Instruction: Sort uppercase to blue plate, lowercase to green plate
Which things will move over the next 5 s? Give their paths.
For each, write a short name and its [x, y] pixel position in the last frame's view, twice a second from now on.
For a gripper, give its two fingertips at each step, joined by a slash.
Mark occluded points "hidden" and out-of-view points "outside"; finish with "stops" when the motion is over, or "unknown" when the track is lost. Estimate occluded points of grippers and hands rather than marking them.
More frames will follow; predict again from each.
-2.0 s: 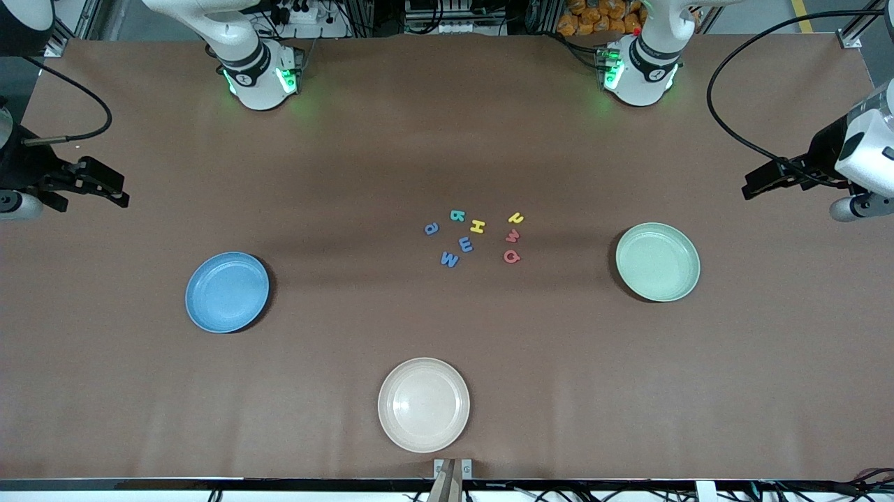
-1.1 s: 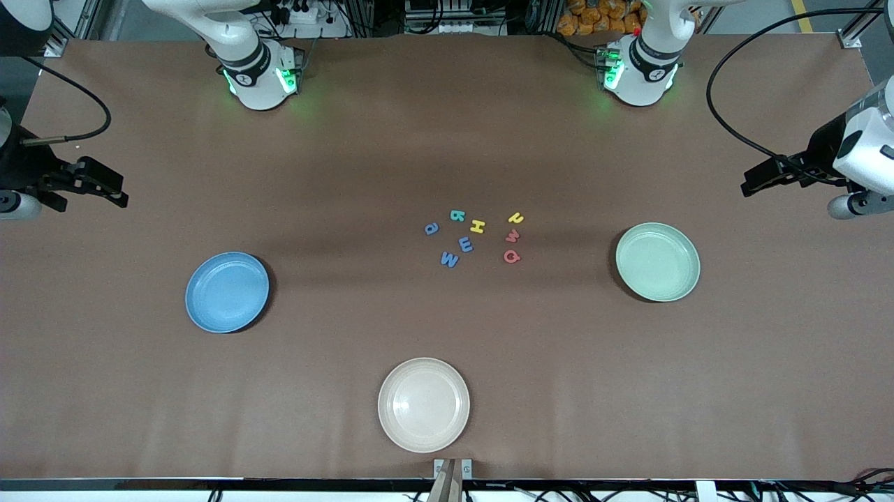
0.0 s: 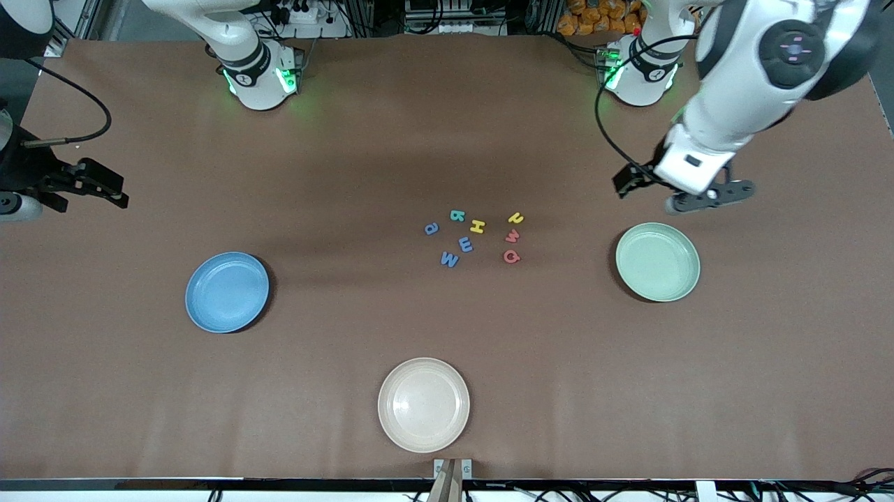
robot's left gripper: [620, 195]/[665, 186] [541, 183]/[584, 190] [531, 198]/[567, 216] [517, 206]/[548, 228] [510, 209]/[539, 230] [509, 212]/[536, 230] [507, 213]/[531, 228] [506, 213]/[528, 226] [509, 215]/[525, 225] [511, 217]/[521, 224] [513, 222]/[521, 226]
robot's right gripper: [69, 207]/[125, 203] [72, 212]/[128, 208] [74, 213]/[129, 210] [82, 215]/[138, 210] [85, 215]/[141, 210] [88, 216]/[143, 210] [90, 222]/[146, 217] [96, 226]/[151, 221] [98, 227]/[153, 223] [123, 231]/[177, 229] [152, 239]/[204, 237]

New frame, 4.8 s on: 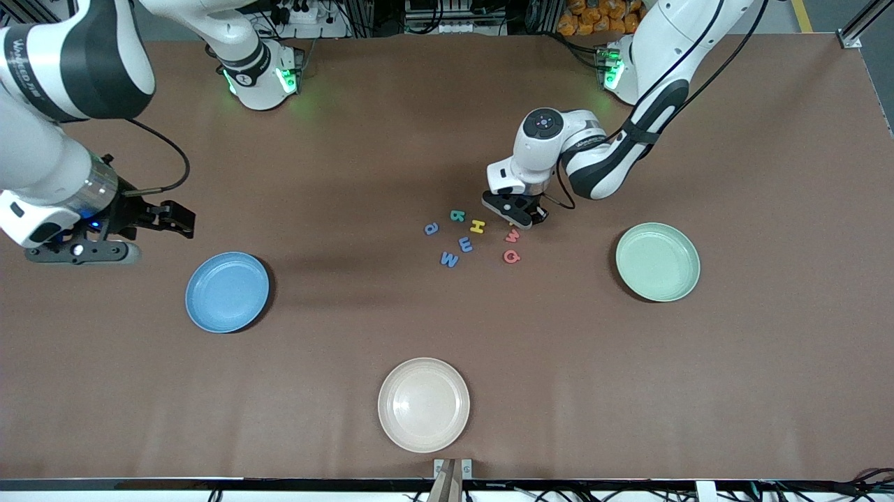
robot's left gripper: [512, 219]/[520, 224] [526, 227]/[534, 232] [588, 237]/[598, 242] [637, 240]/[647, 246] [645, 240]/[654, 245] [644, 240]/[661, 248] [665, 246]/[684, 254] [695, 247]/[723, 256] [706, 249]/[735, 258] [684, 248]/[714, 256] [677, 246]/[708, 253]
robot's right gripper: [137, 234]/[190, 233] [171, 242]/[222, 239] [221, 245]/[269, 247] [302, 253]/[345, 262] [373, 257]/[411, 267] [417, 256]/[451, 267] [435, 256]/[463, 265] [434, 258]/[461, 267] [434, 257]/[459, 267] [439, 259]/[457, 266] [441, 261]/[454, 266]

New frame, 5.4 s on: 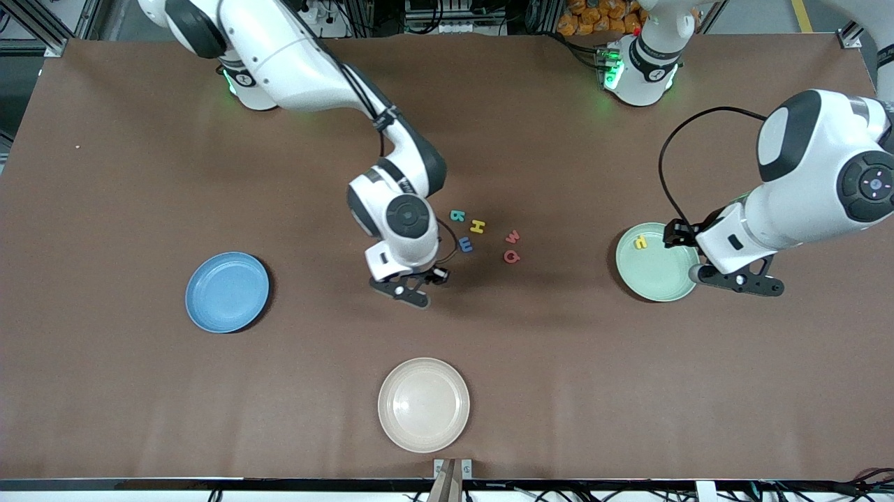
robot's left gripper: [666, 244]/[697, 250] [625, 240]/[657, 244] [556, 231]/[585, 237] [507, 212]/[532, 227] [504, 219]/[527, 236] [499, 222]/[519, 239] [504, 229]/[522, 245] [501, 228]/[517, 241] [505, 233]/[513, 240] [523, 242]/[531, 248] [603, 243]/[612, 250]
robot's right gripper: [410, 275]/[424, 281] [301, 280]/[318, 283] [202, 273]/[219, 274] [201, 275]/[225, 277] [175, 277]/[215, 281] [136, 263]/[180, 268] [107, 250]/[152, 257] [91, 239]/[138, 246] [79, 228]/[128, 231] [73, 218]/[124, 219] [110, 216]/[162, 214]

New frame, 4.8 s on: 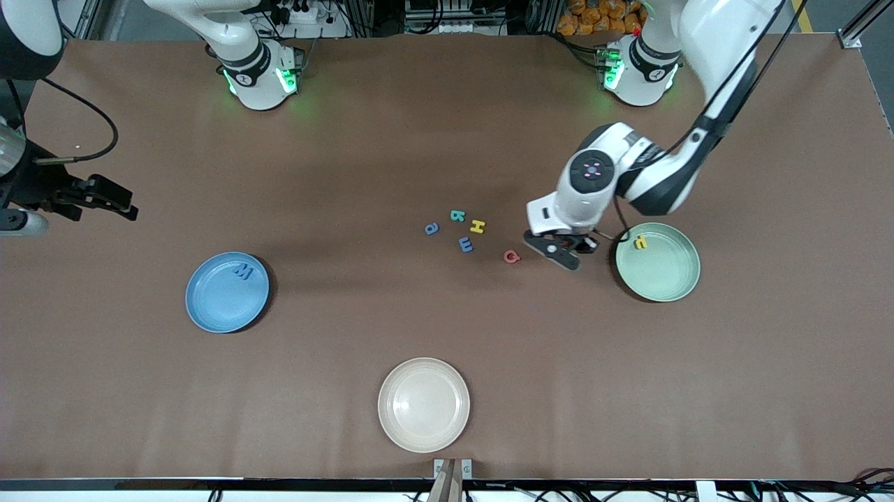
teal letter R: [457, 215] [457, 215] [457, 215] [457, 215] hidden [457, 215] hidden hidden hidden [413, 240] hidden
robot's left gripper: [560, 242]/[569, 248] [645, 246]/[655, 252] [652, 244]/[666, 252] [658, 252]/[695, 272] [678, 252]/[715, 272] [701, 257]/[729, 275] [697, 260]/[718, 274] [687, 261]/[707, 275] [675, 264]/[696, 276] [663, 264]/[684, 274] [604, 253]/[625, 261]
robot's right gripper: [84, 216]/[135, 215] [176, 218]/[226, 216] [301, 233]/[346, 232] [397, 218]/[435, 223] [428, 208]/[461, 217] [440, 206]/[469, 214] [443, 206]/[470, 213] [445, 210]/[468, 215] [451, 215]/[464, 218] [433, 225]/[447, 228] [322, 252]/[338, 256]

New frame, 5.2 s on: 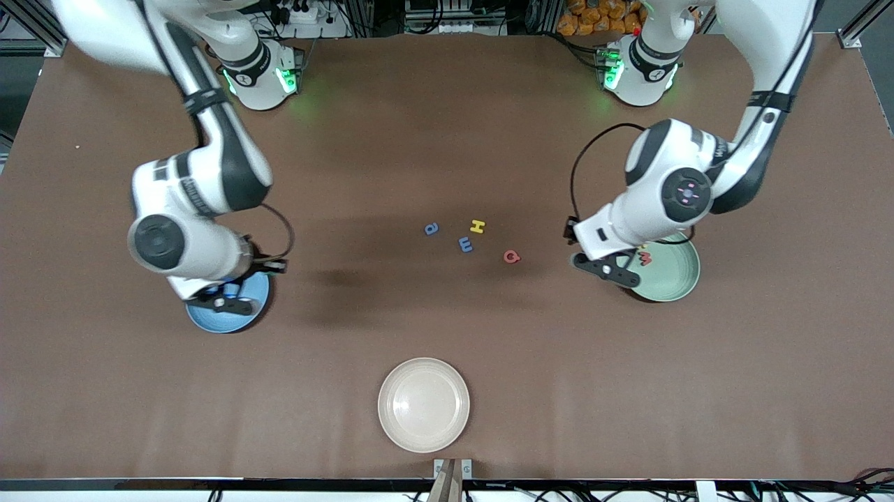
robot's left gripper: [568, 241]/[590, 249] [521, 230]/[543, 231] [480, 229]/[500, 226] [474, 251]/[494, 247] [454, 246]/[474, 242] [452, 247]/[472, 243] [454, 251]/[473, 246] [456, 251]/[469, 248] [458, 252]/[467, 250] [495, 252]/[505, 250] [593, 250]/[604, 251]
robot's right gripper: [258, 263]/[274, 266] [204, 278]/[219, 282] [199, 285]/[219, 290] [167, 280]/[204, 287] [117, 249]/[163, 255] [88, 232]/[138, 238] [70, 220]/[124, 224] [76, 218]/[130, 220] [78, 219]/[132, 220] [96, 218]/[149, 219] [223, 216]/[273, 217]

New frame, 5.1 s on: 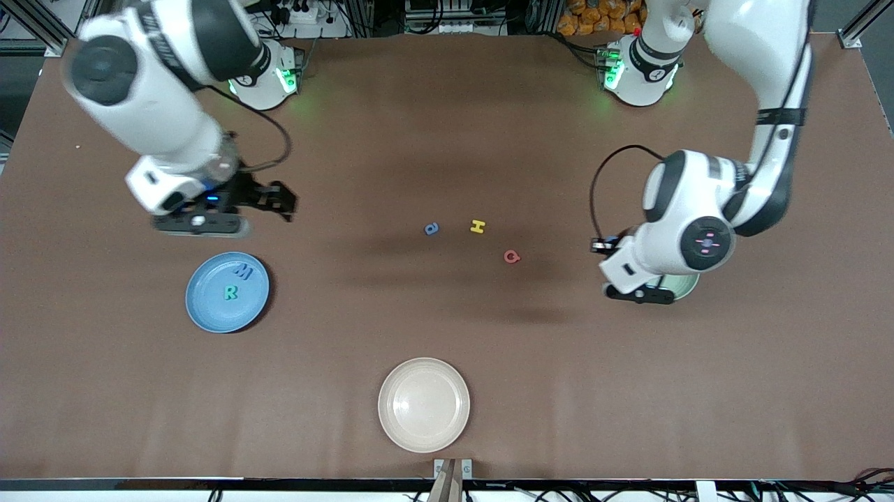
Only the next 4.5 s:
yellow letter H: [478, 226] hidden hidden hidden hidden hidden hidden hidden hidden [244, 286]
robot's left gripper: [605, 250]/[616, 251] [636, 250]/[647, 252] [645, 254]/[658, 256] [634, 253]/[671, 260] [622, 252]/[661, 259] [608, 250]/[643, 257] [608, 255]/[634, 259] [581, 246]/[604, 254] [513, 235]/[533, 248] [450, 220]/[467, 235]
robot's right gripper: [241, 216]/[289, 218] [377, 214]/[419, 221] [440, 225]/[477, 234] [454, 229]/[486, 237] [462, 223]/[489, 231] [468, 224]/[485, 229] [472, 226]/[484, 230] [429, 251]/[443, 255] [269, 289]/[285, 291] [233, 283]/[248, 284]

